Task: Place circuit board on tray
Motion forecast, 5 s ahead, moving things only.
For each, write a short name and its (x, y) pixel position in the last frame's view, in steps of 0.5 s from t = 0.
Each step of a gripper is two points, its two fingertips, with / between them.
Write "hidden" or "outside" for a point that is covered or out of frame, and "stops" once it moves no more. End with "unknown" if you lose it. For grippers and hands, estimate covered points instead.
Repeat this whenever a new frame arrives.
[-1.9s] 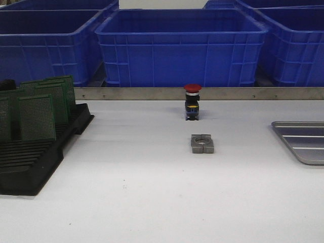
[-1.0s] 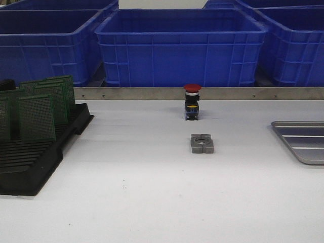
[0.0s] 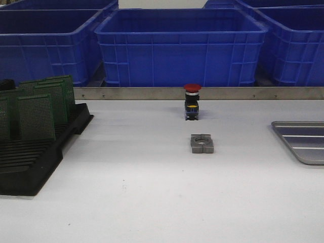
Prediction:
green perforated circuit board: (1, 119) (1, 119) (1, 119) (1, 119) (0, 120) (38, 72) (85, 36) (150, 46) stops
left gripper: outside outside (0, 92)/(2, 87) (0, 113)/(3, 107) outside outside (86, 30)/(88, 27) (151, 40)/(153, 36) stops

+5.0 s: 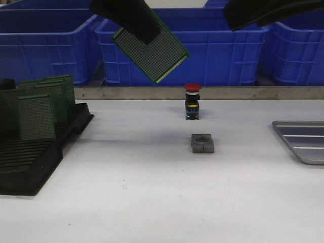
green perforated circuit board: (151, 47) (151, 46) (151, 45) (164, 49) (228, 65) (271, 93) (306, 121) (304, 144) stops
left gripper: (152, 40)/(154, 36) (153, 39)/(155, 36) (153, 39)/(155, 35) (150, 38)/(154, 31) (151, 24)/(155, 15) (151, 24)/(155, 15) (146, 25)/(150, 15) (117, 31)/(125, 11) (30, 49)/(39, 30) (9, 82)/(19, 64) (7, 108)/(16, 94)
right gripper: (230, 26)/(226, 12) (189, 50)/(190, 38) (156, 69)/(160, 60) (167, 72)/(169, 67) (229, 85)/(230, 80) (271, 112)/(272, 107) (304, 133)/(305, 128) (305, 130)/(303, 124) stops

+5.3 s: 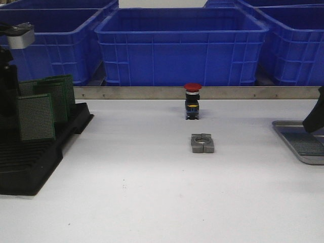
green perforated circuit board: (8, 109) (7, 100) (11, 60) (61, 31) (133, 37) (164, 45) (170, 49) (180, 52) (234, 69) (276, 90) (300, 120)
left gripper: (9, 114)/(15, 105) (11, 101)/(14, 98) (16, 58)/(19, 55) (68, 27)/(70, 24) (141, 31)/(143, 28) (174, 38)/(176, 35) (182, 41)/(184, 36) (178, 39)/(183, 28) (166, 28)/(173, 12) (159, 20)/(167, 3) (160, 20)/(168, 2)
right gripper: (307, 130)/(304, 124) (306, 130)/(304, 124) (303, 131)/(300, 124) (271, 113)/(268, 105) (222, 91)/(226, 76) (193, 74)/(199, 60) (180, 62)/(182, 55) (189, 64)/(191, 60) (237, 80)/(239, 75) (278, 96)/(278, 91) (306, 113)/(305, 107)

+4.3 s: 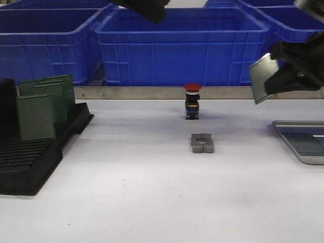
green perforated circuit board: (267, 78) (291, 108) (314, 138) stops
left gripper: (159, 21)/(167, 3) (160, 20)/(168, 2) (161, 19)/(169, 2) (145, 14)/(149, 3) outside outside outside outside outside outside outside
right gripper: (266, 89)/(267, 85) (295, 106)/(294, 100) (323, 123)/(321, 116) outside (304, 23)/(302, 14) outside outside outside outside outside outside

